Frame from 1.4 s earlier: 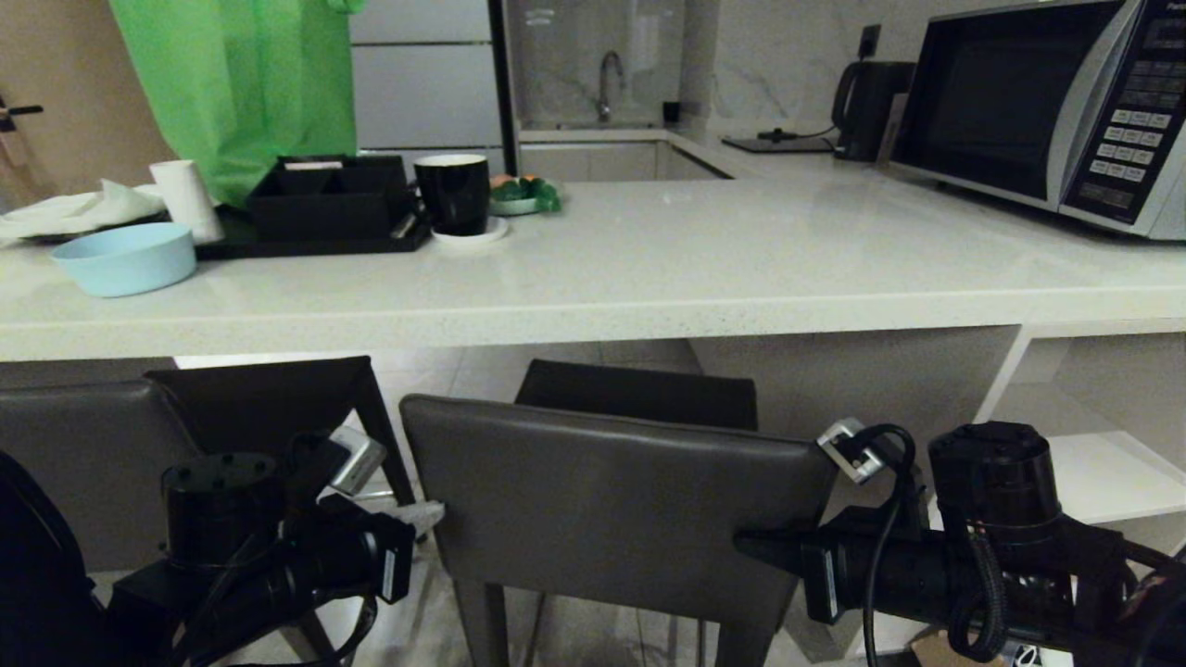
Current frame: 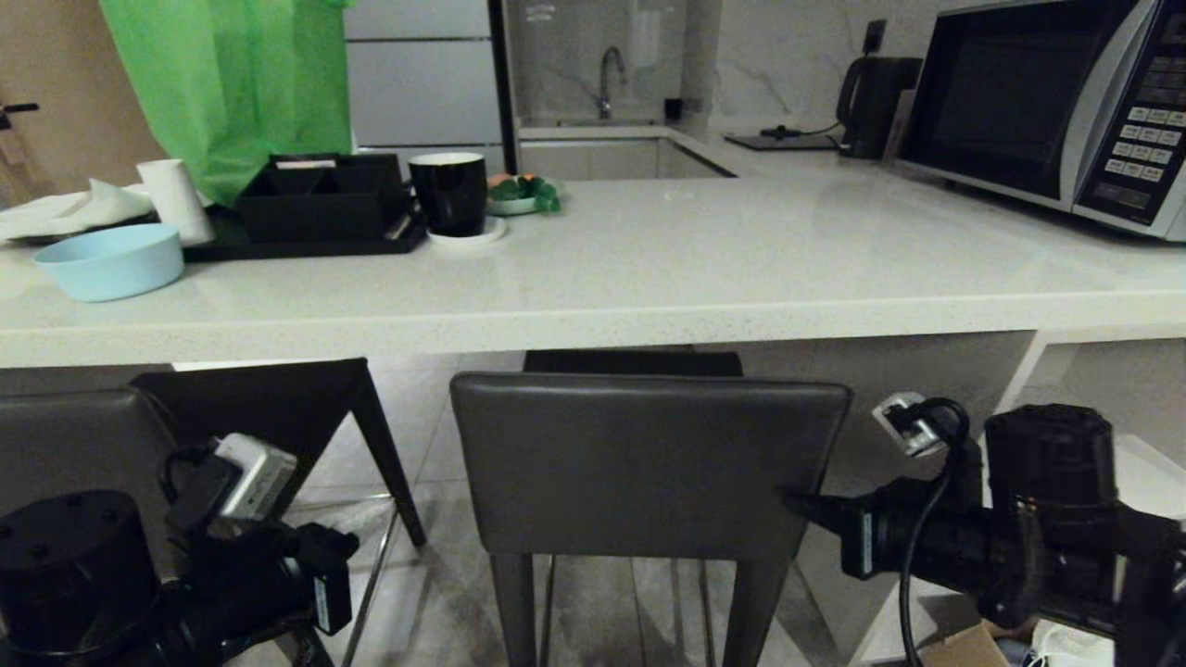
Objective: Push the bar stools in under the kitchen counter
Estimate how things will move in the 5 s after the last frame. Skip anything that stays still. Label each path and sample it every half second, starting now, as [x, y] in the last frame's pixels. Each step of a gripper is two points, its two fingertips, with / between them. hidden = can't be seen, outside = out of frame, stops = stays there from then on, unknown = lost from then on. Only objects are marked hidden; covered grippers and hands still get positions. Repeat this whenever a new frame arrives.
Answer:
dark gray bar stool: [643, 493] [643, 493] [643, 493] [643, 493] [643, 493] [640, 481] [630, 442] [622, 403] [619, 387] [625, 389] [653, 399]
robot's left gripper: [394, 494]/[396, 495] [254, 446]/[257, 447] outside outside outside stops
robot's right gripper: [791, 486]/[792, 486] [1002, 469]/[1003, 468] outside outside outside stops

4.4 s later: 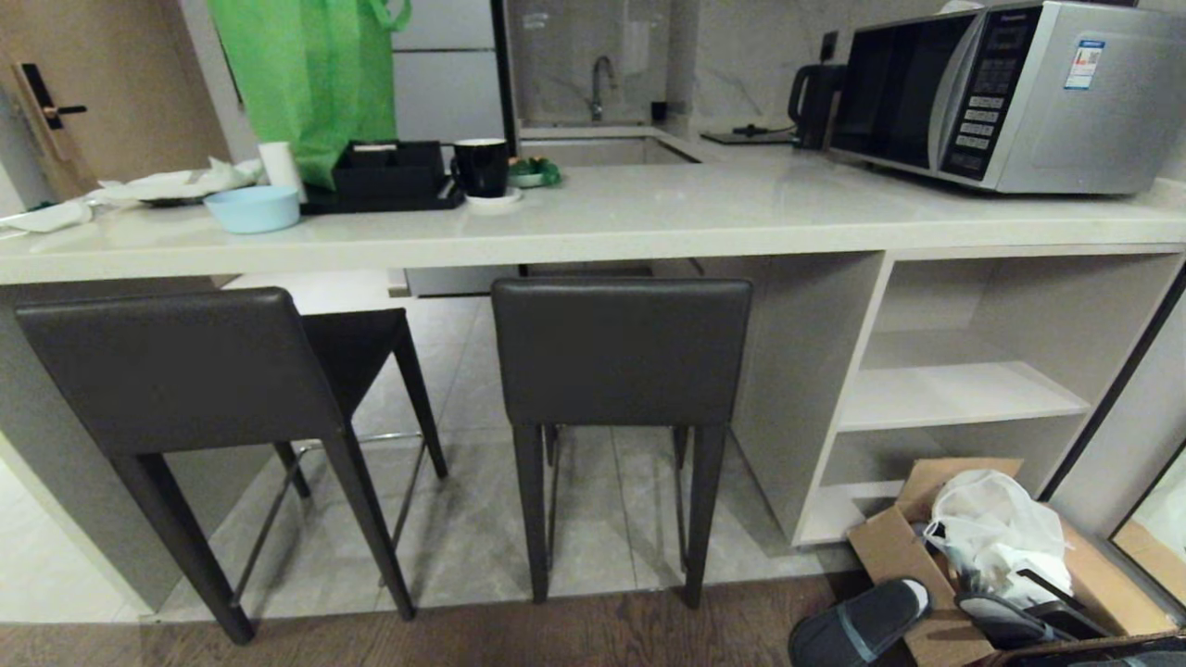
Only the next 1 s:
dark gray bar stool: [619, 387] [648, 397] [676, 407]

